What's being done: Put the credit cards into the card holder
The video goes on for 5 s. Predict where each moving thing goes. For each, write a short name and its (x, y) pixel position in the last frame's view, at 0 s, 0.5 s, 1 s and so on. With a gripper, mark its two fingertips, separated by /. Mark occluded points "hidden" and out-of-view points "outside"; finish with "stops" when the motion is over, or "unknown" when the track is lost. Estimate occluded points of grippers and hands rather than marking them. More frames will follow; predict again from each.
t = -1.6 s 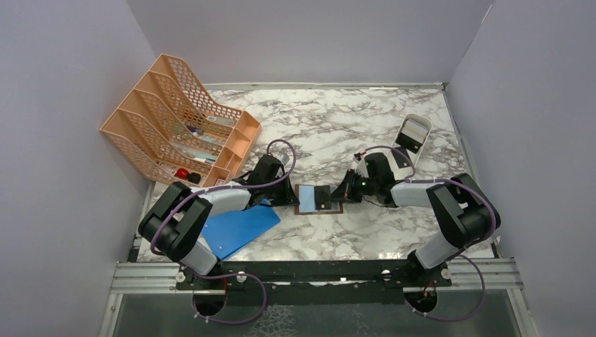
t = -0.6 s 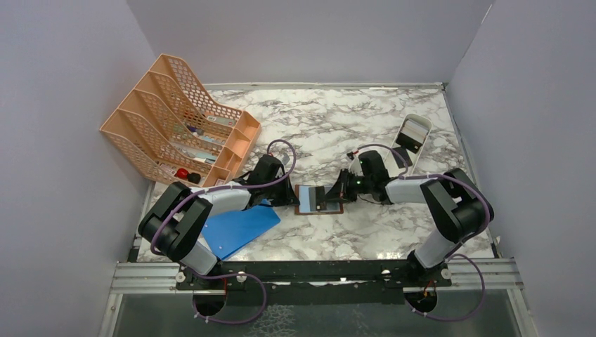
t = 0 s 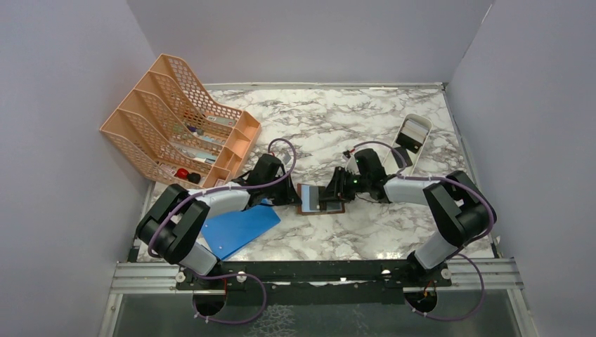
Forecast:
black credit card: (318, 197) (315, 199) (312, 200) (309, 200) (308, 200) (306, 199) stops
robot's right gripper: (320, 197)/(325, 199) (314, 199)/(321, 200) (326, 193)/(333, 193) (328, 191)/(337, 191) (335, 193)/(341, 192) (340, 193)/(347, 192) (333, 191)/(343, 191) (322, 187)/(333, 186) (332, 191)/(339, 190) (335, 196)/(340, 195) (340, 204)/(345, 203)

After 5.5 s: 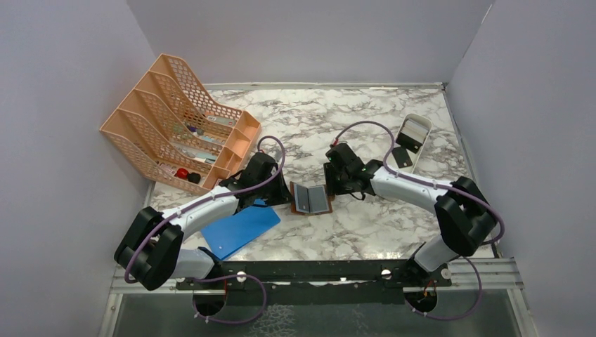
robot's left gripper: (294, 200)/(294, 200) (295, 200)/(295, 200) (295, 200)/(295, 200) (295, 200)/(295, 200) (294, 200)/(294, 200) (310, 196)/(314, 195) (312, 196)/(315, 196) (307, 191)/(312, 190) (303, 187)/(303, 187) (307, 193)/(307, 193) (309, 192)/(310, 192)
robot's right gripper: (327, 191)/(338, 190) (325, 190)/(336, 189) (325, 189)/(334, 187) (335, 193)/(341, 191) (341, 195)/(345, 194) (336, 195)/(336, 195) (331, 195)/(331, 195) (331, 195)/(331, 195) (331, 194)/(331, 194) (327, 194)/(331, 193) (325, 190)/(331, 188)

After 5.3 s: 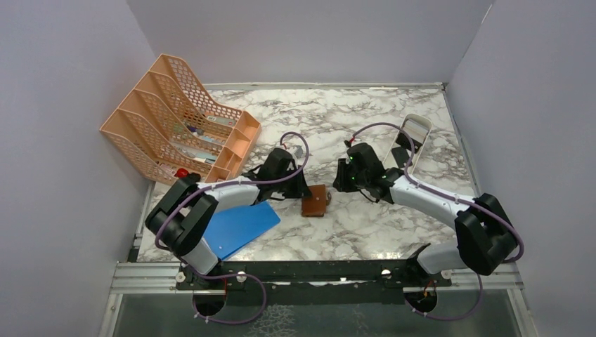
robot's left gripper: (310, 194)/(311, 194) (310, 200)/(311, 200) (311, 199)/(313, 199) (311, 199)/(313, 199) (311, 199)/(312, 199) (311, 199)/(313, 199) (311, 198)/(313, 198) (299, 198)/(304, 197) (302, 205)/(306, 204) (305, 206)/(309, 205) (308, 207)/(311, 206)
robot's right gripper: (335, 184)/(339, 184) (333, 194)/(337, 194) (330, 195)/(334, 194) (325, 195)/(329, 195) (323, 197)/(327, 197) (322, 198)/(325, 197) (322, 198)/(327, 197) (325, 194)/(331, 195) (317, 191)/(325, 192) (320, 192)/(327, 192) (323, 193)/(325, 193)

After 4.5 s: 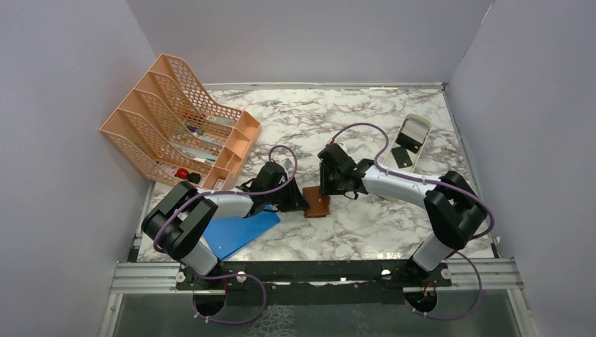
robot's left gripper: (305, 206)/(309, 205) (308, 207)/(311, 206) (308, 207)/(311, 206) (308, 207)/(311, 206) (307, 208)/(310, 207) (308, 204)/(310, 204) (308, 205)/(310, 204) (309, 205)/(311, 204) (309, 202)/(311, 202) (317, 191)/(318, 191) (317, 194)/(318, 194)

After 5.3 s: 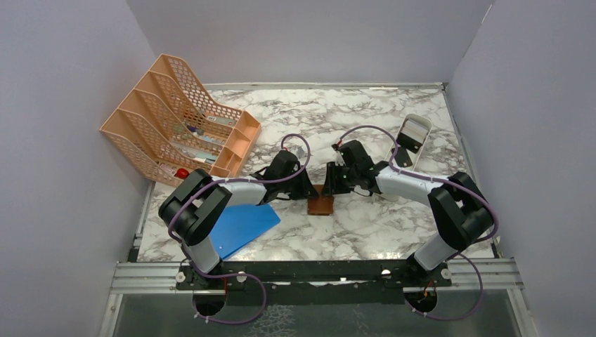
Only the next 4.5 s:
robot's left gripper: (317, 194)/(318, 194) (317, 195)/(318, 194) (317, 195)/(318, 195) (317, 195)/(318, 194) (317, 195)/(318, 194) (317, 195)/(318, 194) (317, 195)/(318, 194) (318, 195)/(318, 195) (318, 195)/(318, 195) (305, 164)/(323, 163)
robot's right gripper: (322, 193)/(327, 192) (322, 192)/(328, 191) (330, 193)/(335, 193) (327, 195)/(330, 195) (325, 196)/(327, 196) (323, 197)/(326, 197) (326, 197)/(326, 197) (325, 197)/(326, 197) (325, 197)/(326, 197) (326, 173)/(335, 172)

